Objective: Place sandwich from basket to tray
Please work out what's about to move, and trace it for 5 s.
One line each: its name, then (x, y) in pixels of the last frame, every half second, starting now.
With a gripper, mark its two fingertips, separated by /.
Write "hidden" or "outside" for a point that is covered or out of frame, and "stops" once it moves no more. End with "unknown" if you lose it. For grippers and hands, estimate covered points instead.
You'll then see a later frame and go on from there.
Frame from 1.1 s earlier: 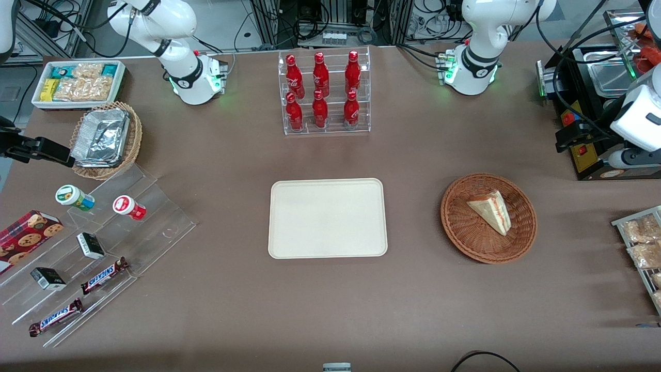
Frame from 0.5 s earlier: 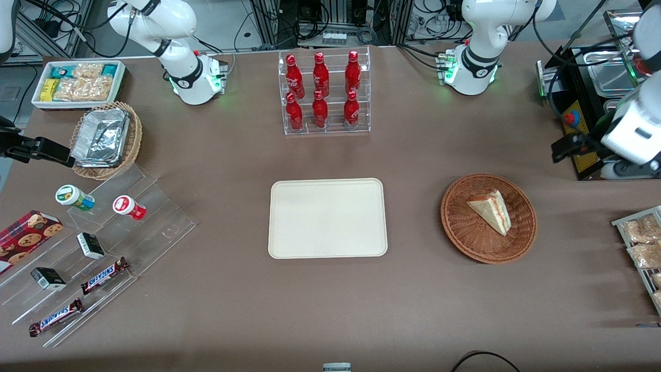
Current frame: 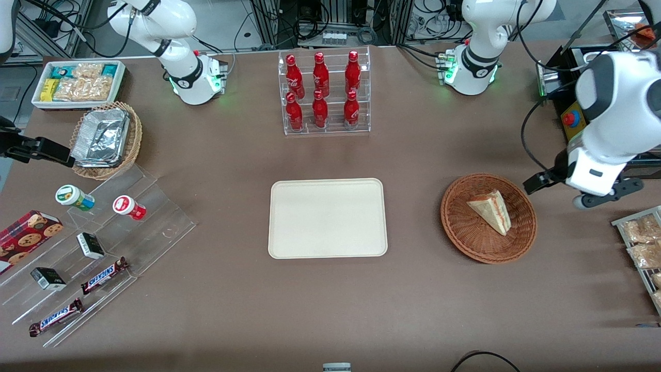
triangular sandwich: (492, 211) (492, 211) (492, 211) (492, 211) (492, 211) (492, 211) (492, 204) (436, 199) (376, 201) (346, 212) (340, 216)
gripper: (530, 190)/(563, 177) (510, 197)/(534, 179) (494, 201)/(515, 182) (487, 207)/(507, 189) (487, 208)/(499, 195) (492, 202)/(497, 197) (498, 192)/(502, 188) (427, 177)/(433, 175) (375, 175)/(380, 174) (343, 195)/(349, 195) (344, 203)/(349, 203)

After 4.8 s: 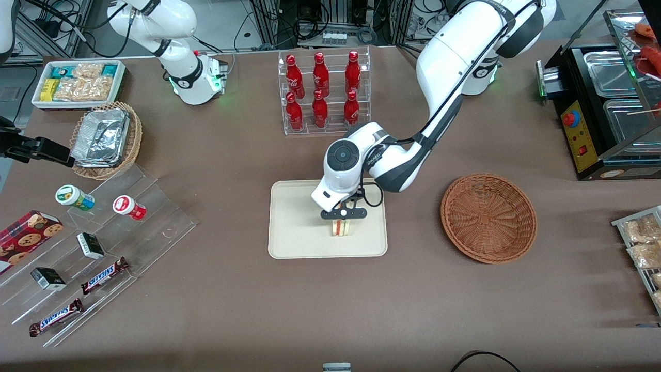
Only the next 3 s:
gripper: (343, 201)/(348, 201) (342, 205)/(349, 204) (330, 208)/(357, 207) (338, 221)/(367, 218) (382, 234)/(414, 232) (446, 222)/(483, 219) (504, 193)/(544, 190)

